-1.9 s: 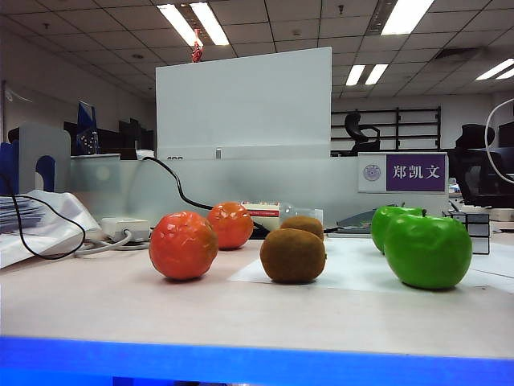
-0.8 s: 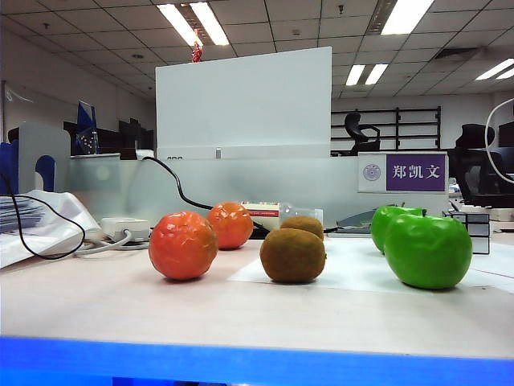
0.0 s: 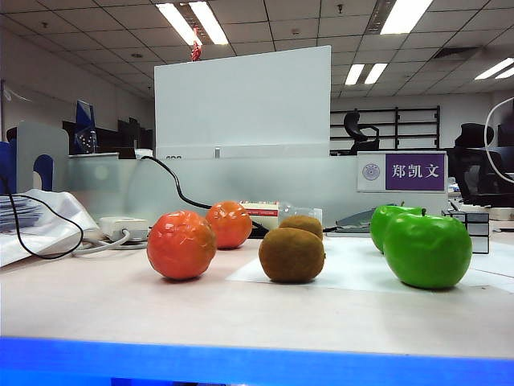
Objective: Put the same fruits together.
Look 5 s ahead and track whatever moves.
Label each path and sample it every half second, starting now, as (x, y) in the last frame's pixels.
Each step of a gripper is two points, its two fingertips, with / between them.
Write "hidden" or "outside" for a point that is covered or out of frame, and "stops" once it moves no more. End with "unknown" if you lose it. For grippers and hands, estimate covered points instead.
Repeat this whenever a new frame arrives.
red tomato: (183, 245) (183, 245) (183, 245) (183, 245) (184, 244) (187, 243) (192, 242) (193, 242) (194, 242) (195, 241) (207, 224)
brown kiwi: (293, 256) (293, 256) (293, 256) (293, 256) (288, 254) (284, 253) (284, 253) (291, 254) (297, 255) (297, 255) (304, 257)
green apple: (428, 251) (428, 251) (428, 251) (428, 251) (425, 248) (421, 245) (417, 244) (422, 243) (427, 242) (428, 241) (441, 221)
robot's left gripper: outside (54, 83)/(101, 47) (105, 198)/(154, 191) (119, 211)/(164, 220) (151, 228)/(194, 236) (161, 233)/(203, 239) (168, 242)/(209, 249) (171, 251)/(213, 258) (183, 251)/(216, 256) (184, 252)/(216, 256) (197, 217)/(230, 221)
robot's right gripper: outside (479, 33)/outside (380, 143)/(432, 157) (397, 184)/(454, 181) (396, 224)/(453, 218) (383, 241)/(439, 233) (387, 245)/(444, 235) (393, 252)/(451, 238) (402, 258)/(459, 243) (405, 256)/(456, 242) (409, 240)/(459, 225)

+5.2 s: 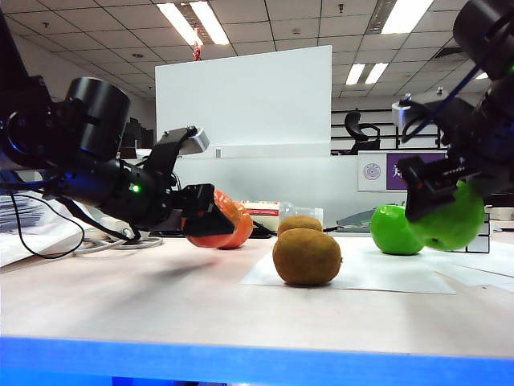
red tomato: (210, 219) (208, 229) (210, 228) stops
green apple: (446, 215) (440, 233) (429, 231) (425, 231) (423, 225) (428, 208) (431, 206) (436, 238) (436, 238) (430, 242) (418, 240)
robot's left gripper: (200, 226)/(232, 230) (197, 235)/(229, 241) (200, 234)/(231, 239) (200, 237)/(231, 242) (194, 241)/(235, 248) (192, 237)/(232, 242) (189, 215)/(228, 218) (195, 146)/(232, 142) (199, 145)/(236, 137) (198, 118)/(235, 106) (200, 136)/(235, 120)
robot's right gripper: (412, 218)/(461, 204) (408, 237)/(455, 220) (401, 237)/(447, 221) (394, 239)/(440, 223) (397, 256)/(450, 240) (394, 224)/(450, 211) (398, 224)/(454, 212) (391, 242)/(448, 234) (386, 232)/(442, 226) (357, 186)/(409, 188) (340, 199)/(394, 198)

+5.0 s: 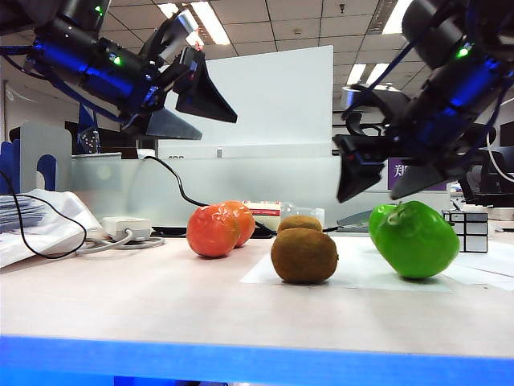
brown kiwi: (303, 256) (303, 256) (303, 256) (303, 256) (273, 256) (261, 264) (230, 260) (240, 220) (299, 232) (308, 239) (314, 240)
green apple: (417, 240) (437, 242) (418, 244) (430, 242) (443, 242) (426, 239) stops
robot's left gripper: (200, 135)/(236, 118) (207, 132)/(239, 107) (210, 138)/(240, 109) (209, 138)/(238, 109) (208, 138)/(238, 110) (197, 156)/(226, 133) (186, 173)/(214, 153) (182, 182)/(209, 161) stops
robot's right gripper: (337, 199)/(391, 198) (323, 170)/(376, 177) (302, 219)/(354, 223) (284, 230)/(334, 237) (275, 231)/(296, 234) (245, 223)/(297, 232) (196, 272)/(251, 270) (251, 222)/(275, 219) (291, 235)/(312, 227) (286, 238)/(326, 223) (279, 194)/(325, 181)

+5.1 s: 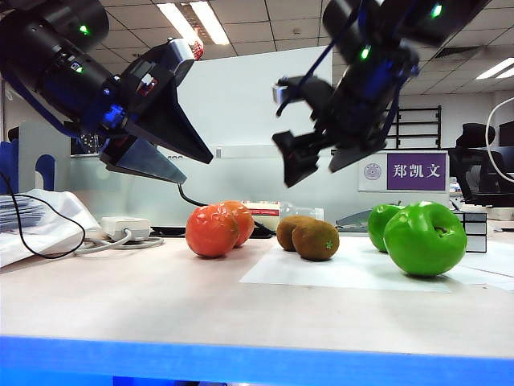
green apple: (426, 239) (426, 239) (426, 239) (425, 239) (419, 238) (420, 225) (451, 194) (481, 190) (461, 220) (449, 223) (441, 232)
robot's left gripper: (183, 180)/(210, 160) (190, 175)/(214, 152) (197, 166)/(220, 138) (206, 159)/(224, 124) (205, 160)/(223, 124) (206, 159)/(223, 124) (205, 160)/(223, 125) (206, 159)/(223, 124) (207, 155)/(225, 121) stops
robot's right gripper: (285, 185)/(331, 171) (353, 148)/(403, 129) (404, 193)/(460, 170) (399, 228)/(456, 204) (388, 246)/(445, 220) (400, 243)/(448, 220) (425, 171)/(476, 152) (472, 193)/outside (439, 211)/(485, 203) (432, 226)/(477, 219) (421, 226)/(466, 220)

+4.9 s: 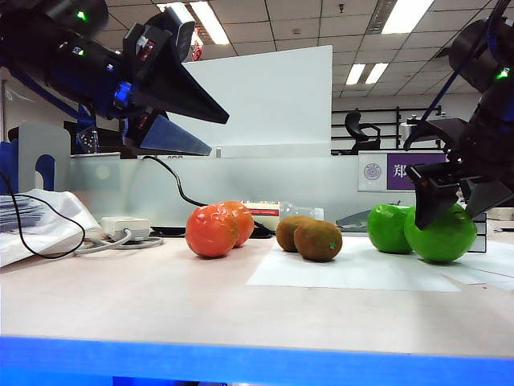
green apple: (440, 232) (443, 231) (447, 232) (444, 232) (451, 236) (412, 234) (409, 234) (409, 235) (401, 235) stops
robot's left gripper: (209, 151)/(226, 119) (209, 151)/(226, 119) (205, 155)/(225, 125) (209, 92)/(211, 89) outside outside outside outside outside outside outside
robot's right gripper: (421, 226)/(466, 220) (415, 227)/(471, 220) (414, 151)/(471, 146) (428, 42)/(476, 51) outside outside outside outside outside outside outside

